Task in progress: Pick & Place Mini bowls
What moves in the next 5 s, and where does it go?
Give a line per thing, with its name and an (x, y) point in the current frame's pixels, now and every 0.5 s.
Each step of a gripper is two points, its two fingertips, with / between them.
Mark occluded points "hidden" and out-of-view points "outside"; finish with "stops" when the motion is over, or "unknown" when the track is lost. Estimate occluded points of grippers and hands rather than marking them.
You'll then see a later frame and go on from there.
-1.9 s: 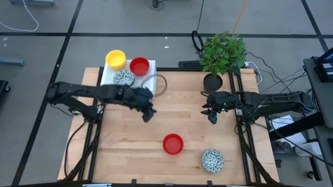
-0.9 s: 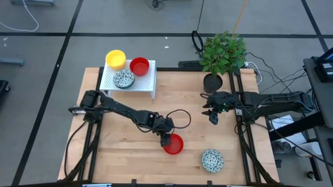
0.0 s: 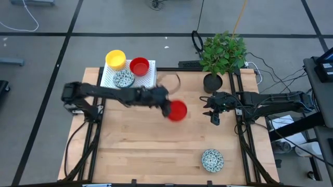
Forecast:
red mini bowl: (176, 111) (165, 95) (153, 80) (141, 64) stops
blue and white patterned bowl: (212, 161) (212, 161) (212, 161) (212, 161) (212, 161) (212, 161) (212, 161) (212, 161) (210, 161) (188, 146) (179, 136)
robot's left gripper: (173, 103)/(173, 103) (140, 58)/(140, 58) (133, 59)/(133, 59) (133, 60)/(134, 60) (132, 55)/(137, 56) (150, 69)/(154, 71) (158, 94)/(161, 97) (157, 114)/(159, 119) (155, 126)/(156, 132) (153, 128)/(154, 134) (155, 126)/(156, 132)
robot's right gripper: (203, 113)/(203, 107) (202, 109)/(203, 104) (201, 104)/(203, 99) (202, 105)/(204, 100) (202, 105)/(204, 100) (208, 124)/(207, 119) (208, 143)/(206, 137) (209, 154)/(208, 148) (203, 154)/(203, 152) (187, 139)/(187, 138) (165, 121)/(165, 121)

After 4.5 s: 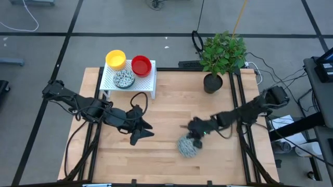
blue and white patterned bowl: (188, 146) (179, 136) (170, 127) (160, 117) (160, 117) (160, 117) (160, 117) (160, 116) (158, 113) (156, 109) (138, 78)
robot's left gripper: (153, 128)/(154, 134) (155, 126)/(156, 132) (156, 124)/(157, 130) (156, 123)/(157, 129) (152, 120)/(154, 127) (157, 118)/(160, 126) (160, 122)/(161, 132) (159, 120)/(160, 128) (158, 122)/(158, 122) (160, 117)/(160, 118) (146, 86)/(146, 87)
robot's right gripper: (187, 139)/(187, 138) (165, 121)/(165, 121) (162, 111)/(162, 110) (162, 110)/(164, 106) (177, 113)/(178, 108) (197, 122)/(197, 117) (205, 130)/(203, 125) (207, 125)/(205, 121) stops

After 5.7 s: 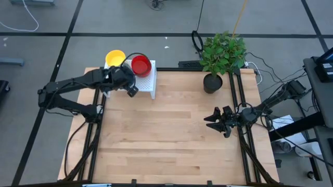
robot's left gripper: (131, 79)/(131, 80) (128, 81)/(129, 82) (127, 80)/(129, 82) (133, 73)/(139, 77) (124, 67)/(128, 72) (116, 79)/(118, 85) (115, 80)/(117, 86) (122, 87)/(123, 93) (129, 94)/(130, 99) (131, 97)/(132, 102) (132, 98)/(133, 103)
robot's right gripper: (207, 125)/(205, 120) (207, 125)/(205, 120) (207, 125)/(205, 120) (207, 125)/(205, 120) (207, 125)/(205, 120) (207, 125)/(205, 120) (213, 119)/(210, 115) (217, 117)/(213, 113) (222, 113)/(218, 109) (226, 106)/(221, 103) (218, 100)/(216, 97)

